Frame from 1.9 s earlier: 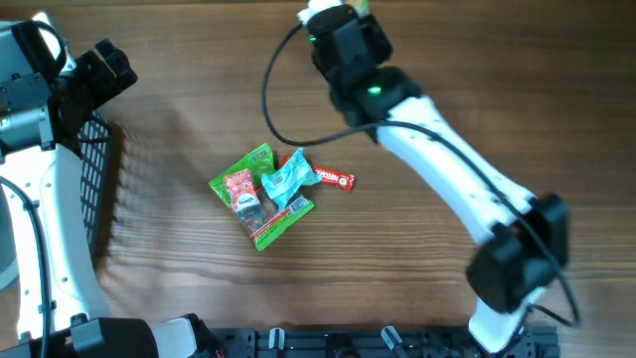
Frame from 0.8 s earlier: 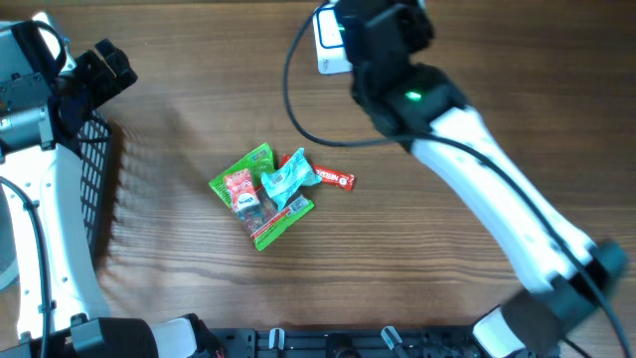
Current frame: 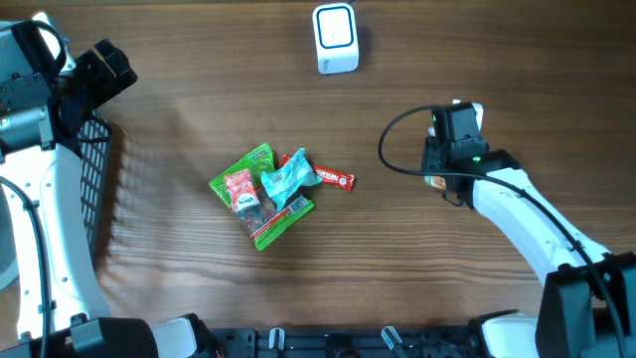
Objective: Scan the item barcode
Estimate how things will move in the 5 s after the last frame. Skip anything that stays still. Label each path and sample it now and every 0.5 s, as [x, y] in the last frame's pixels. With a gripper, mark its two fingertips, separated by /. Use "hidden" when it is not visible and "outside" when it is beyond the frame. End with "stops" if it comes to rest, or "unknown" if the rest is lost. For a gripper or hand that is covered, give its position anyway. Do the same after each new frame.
cup noodles: [452, 162] [478, 183] stops
teal packet: [289, 179] [289, 179] [289, 179] [291, 180] [294, 179] [295, 178] [331, 179] [344, 184] [345, 190] [342, 189] [346, 183]
red Nescafe stick sachet: [318, 173] [318, 173] hidden hidden [314, 161] [314, 161] [315, 157] stops
robot's right gripper: [437, 155]/[468, 158] [454, 171]/[505, 171] [276, 166]/[319, 150] [283, 176]/[288, 174] [284, 164]/[319, 169] [288, 188]/[295, 192] [347, 184]/[348, 184] [363, 164]/[363, 164] [353, 197]/[354, 197] [339, 202]/[339, 202] [326, 191]/[349, 188]

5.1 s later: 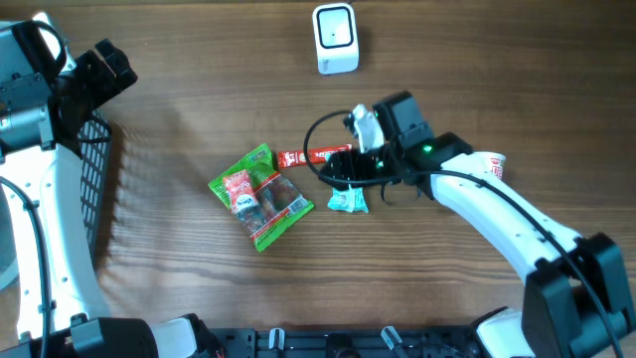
teal packet: [347, 182] [347, 182] [344, 184] [345, 186] [367, 176] [386, 142] [414, 51] [348, 17] [334, 13] [340, 29] [402, 149]
robot's right gripper: [322, 177]/[348, 173] [370, 191]/[371, 191] [347, 180]/[370, 186] [349, 180]/[351, 182] [380, 168]/[382, 168] [385, 169]/[386, 168] [426, 63]/[429, 63] [348, 18]/[351, 17] [327, 10]/[328, 9] [329, 5]/[330, 3] [402, 151]/[404, 150]

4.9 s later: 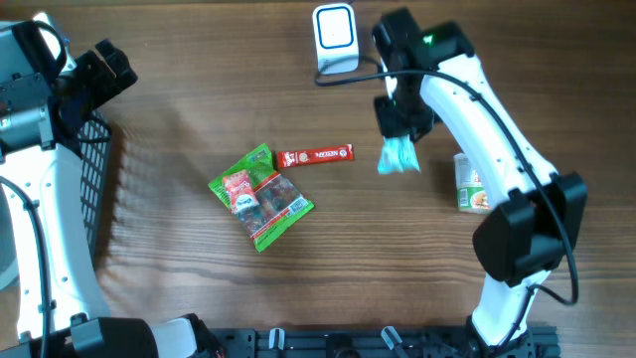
cup noodles: [479, 182] [479, 182] [485, 182] [491, 183] stops
teal packet: [399, 142] [419, 194] [433, 194] [447, 195] [452, 195] stops
red Nescafe stick sachet: [315, 155] [315, 155] [315, 155] [315, 155] [315, 155] [317, 157] [328, 169] [336, 175] [336, 175] [329, 182] hidden
robot's right gripper: [399, 132]/[402, 131] [395, 187]/[435, 180] [392, 196]/[396, 196] [421, 200]/[428, 199] [388, 171]/[400, 169] [330, 142]/[333, 141] [353, 171]/[353, 171] [331, 173]/[349, 157] [345, 184]/[360, 171] [340, 198]/[352, 191] [335, 195]/[346, 190]

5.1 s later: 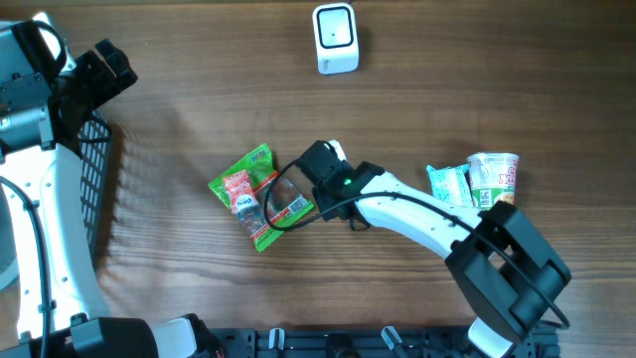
red Nescafe stick sachet: hidden hidden [324, 164] [330, 179] [325, 186] [325, 187] [326, 187] [320, 191] [267, 176] [263, 201] [263, 201]
robot's right gripper: [334, 194]/[345, 190] [338, 194]/[340, 193] [331, 181]/[331, 180] [340, 196]/[344, 197] [347, 187]/[355, 187] [326, 198]/[339, 188] [332, 211]/[342, 207] [331, 214]/[331, 214] [282, 206]/[282, 205] [276, 224]/[278, 225] [293, 211]/[304, 213]

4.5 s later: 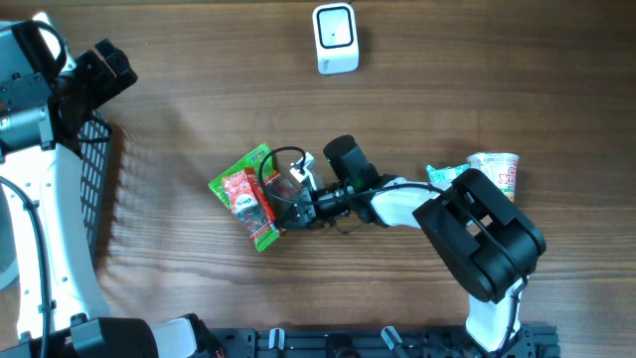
red Nescafe stick sachet: [263, 201] [263, 201] [263, 201] [263, 201] [263, 201] [296, 198] [337, 194] [356, 188] [361, 179] [388, 145] [403, 105]
robot's right gripper: [276, 224]/[278, 225] [293, 211]/[304, 213] [273, 220]/[289, 209] [266, 228]/[284, 214] [273, 228]/[276, 225] [324, 200]/[325, 199] [369, 227]/[370, 226] [381, 252]/[380, 251] [377, 245]/[376, 244] [391, 179]/[392, 179] [402, 140]/[403, 140]

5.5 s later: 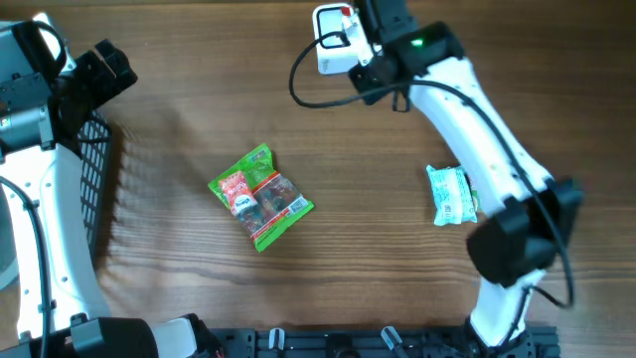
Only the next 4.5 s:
red Nescafe stick sachet: [358, 42] [341, 38] [389, 40] hidden hidden [401, 186] stops
small red and white tissue pack: [237, 192] [237, 192] [237, 192] [237, 192] [237, 192] [237, 192] [260, 182] [288, 170] [336, 169] [348, 176]
robot's right gripper: [372, 75]/[373, 74] [366, 56]/[367, 55] [400, 82]/[401, 81] [409, 196]/[418, 195] [297, 138]/[321, 131] [237, 191]/[251, 184] [241, 194]/[252, 189] [288, 162]/[288, 162] [350, 172]/[350, 172] [363, 176]/[363, 175]

